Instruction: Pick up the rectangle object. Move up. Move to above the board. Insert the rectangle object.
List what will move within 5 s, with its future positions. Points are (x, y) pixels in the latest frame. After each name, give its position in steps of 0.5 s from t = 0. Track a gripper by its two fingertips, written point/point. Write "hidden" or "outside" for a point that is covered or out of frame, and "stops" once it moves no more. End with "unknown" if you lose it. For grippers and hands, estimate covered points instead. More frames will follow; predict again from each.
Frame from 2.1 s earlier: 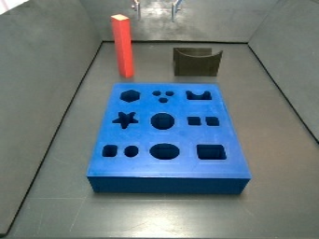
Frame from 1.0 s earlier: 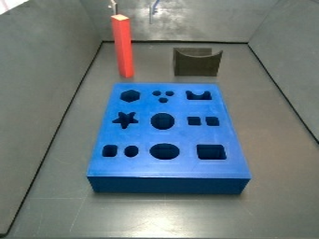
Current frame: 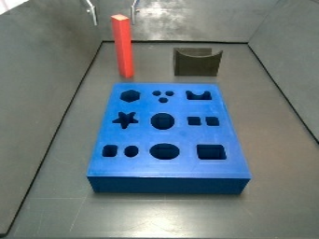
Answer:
gripper: (133, 24)/(101, 26) (129, 28)/(96, 32) (120, 31)/(100, 35) (117, 31)/(103, 34) (120, 29)/(106, 32) (122, 31)/(108, 34) stops

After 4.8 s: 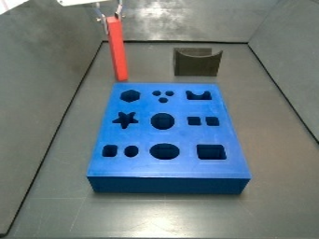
red rectangular block: (118, 49) (118, 49) (110, 48) (93, 34) (85, 17) (79, 3) (72, 0) stops
gripper: (122, 31)/(108, 34) (122, 32)/(107, 34) (115, 30)/(99, 33) (96, 12)/(79, 14) outside outside outside stops

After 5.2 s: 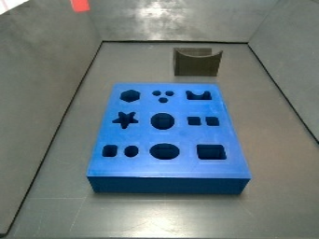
red rectangular block: (70, 0) (91, 0) (121, 1) (154, 2) (171, 26) (187, 48) (199, 63) (211, 77) (219, 87) (225, 91) (227, 96)
gripper: outside outside outside outside outside outside (234, 30)/(201, 24) (242, 56)/(212, 47) (246, 67)/(221, 56) (250, 74)/(232, 60) (252, 78)/(241, 64)

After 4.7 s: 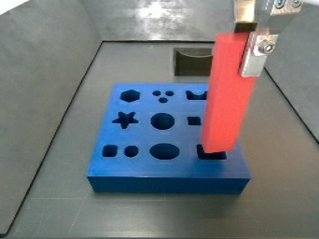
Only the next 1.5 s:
red rectangular block: (229, 93) (225, 98) (222, 103) (222, 106)
gripper: (252, 75)/(236, 61) (247, 81)/(239, 66) (240, 93)/(232, 76) (240, 102)/(233, 84)

